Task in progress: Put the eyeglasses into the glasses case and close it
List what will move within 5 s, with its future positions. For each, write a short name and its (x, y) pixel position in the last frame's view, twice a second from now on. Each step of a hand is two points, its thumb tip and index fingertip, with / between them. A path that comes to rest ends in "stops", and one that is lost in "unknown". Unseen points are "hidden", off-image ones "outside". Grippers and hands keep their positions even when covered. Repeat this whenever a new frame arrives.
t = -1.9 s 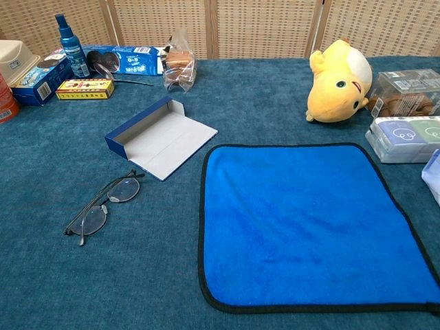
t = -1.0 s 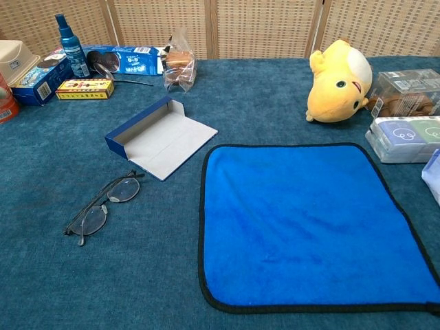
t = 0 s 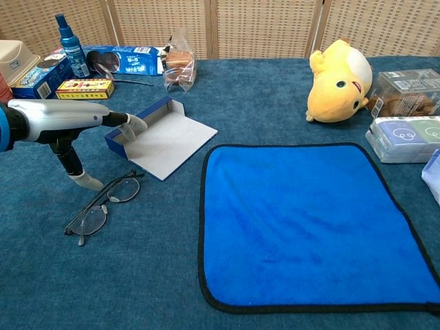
dark-framed eyeglasses: (104, 205) (104, 205) (80, 204) (73, 205) (73, 205) (72, 206) (69, 207) stops
dark blue glasses case: (160, 138) (151, 143) (121, 146) (118, 145) (118, 145) (122, 148) (125, 156) (126, 159) stops
five-fingered robot hand: (102, 187)/(132, 140) (83, 188)/(113, 148) (49, 173)/(76, 136) (50, 148)/(74, 106) (83, 142)/(101, 105) (115, 146)/(131, 113) (121, 153)/(140, 120) (113, 140)/(139, 89) (60, 187)/(100, 135) (45, 214)/(82, 170) (63, 218)/(89, 188)

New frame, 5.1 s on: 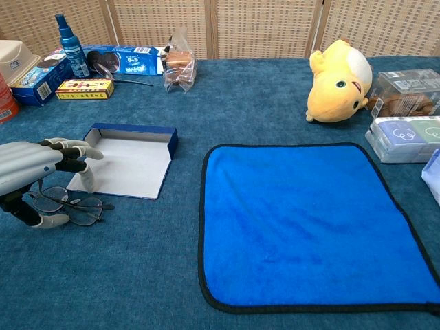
dark-framed eyeglasses: (69, 205) (68, 204) (70, 202) (72, 200) (94, 171) (120, 154) (124, 157) stops
five-fingered robot hand: (68, 218)/(91, 191) (67, 213)/(81, 196) (74, 203)/(74, 197) (77, 201)/(74, 196) (98, 171)/(96, 165) (126, 151)/(125, 144) (126, 157)/(141, 140) (109, 147)/(134, 104) (104, 141)/(132, 92) (107, 148)/(134, 100) (111, 149)/(140, 96)

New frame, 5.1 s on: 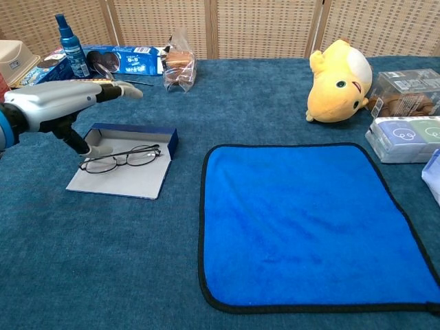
dark-framed eyeglasses: (121, 158) (121, 158) (132, 148) (136, 146) (137, 145) (137, 144) (137, 144) (138, 148) (138, 154) (140, 158) (135, 172)
dark blue glasses case: (126, 159) (126, 159) (126, 159) (126, 159) (126, 159) (126, 159) (126, 159) (127, 164) (128, 172) (129, 176) (123, 191)
five-fingered robot hand: (111, 149)/(142, 95) (101, 165)/(135, 115) (115, 145)/(146, 98) (123, 142)/(153, 95) (126, 141)/(156, 95) (128, 144)/(157, 98) (124, 153)/(155, 107) (125, 167)/(159, 122) (128, 178)/(164, 131) (142, 187)/(180, 136) (134, 205)/(176, 150)

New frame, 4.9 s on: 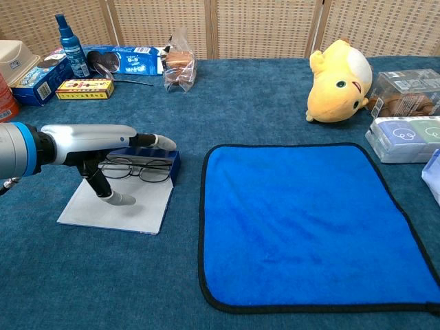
dark-framed eyeglasses: (135, 169) (134, 184) (120, 200) (107, 223) (86, 244) (68, 261) (63, 268) (63, 273) stops
dark blue glasses case: (124, 187) (118, 206) (102, 225) (87, 254) (68, 276) (53, 290) (49, 295) (49, 300) stops
five-fingered robot hand: (135, 201)/(175, 147) (130, 220)/(178, 162) (109, 245)/(162, 179) (92, 275)/(151, 199) (64, 305)/(129, 217) (41, 326)/(113, 231) (38, 329)/(113, 237) (33, 329)/(109, 237) (0, 313)/(71, 204) (0, 329)/(4, 241) outside

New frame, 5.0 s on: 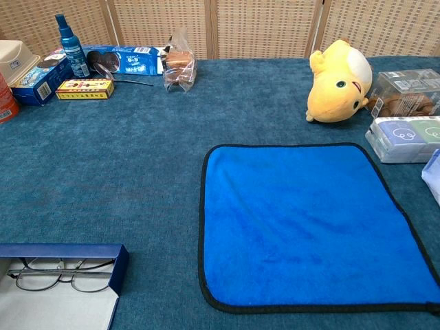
dark-framed eyeglasses: (63, 274) (63, 274) (63, 274) (64, 273) (68, 269) (73, 265) (73, 265) (78, 263) (83, 259) (83, 258) hidden
dark blue glasses case: (49, 301) (49, 301) (49, 301) (50, 300) (55, 295) (60, 289) (60, 289) (64, 285) (71, 270) (76, 258) (77, 253)
five-fingered robot hand: outside outside (0, 329)/(11, 298) (0, 329)/(25, 294) (0, 329)/(33, 280) (0, 327)/(35, 244) (1, 318)/(37, 232) (1, 311)/(39, 233) (5, 286)/(37, 211) (18, 256)/(43, 185) (32, 241)/(61, 176)

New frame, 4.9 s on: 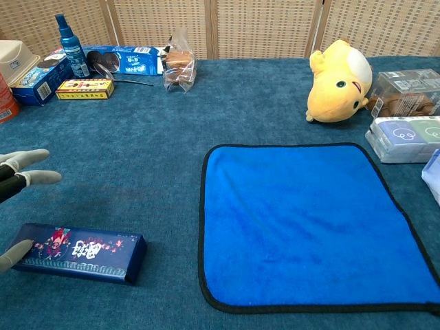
dark blue glasses case: (77, 253) (76, 252) (76, 252) (76, 252) (78, 250) (80, 248) (80, 247) (81, 238) (86, 203) (93, 176) (96, 161)
five-fingered robot hand: (31, 243)/(60, 177) (36, 234)/(62, 170) (23, 237)/(50, 169) (22, 278)/(61, 216) (51, 269)/(88, 214) (67, 267)/(104, 208) (69, 270)/(105, 206) (78, 258)/(103, 213) (86, 220)/(101, 177) (91, 187)/(110, 138) (82, 171)/(102, 115)

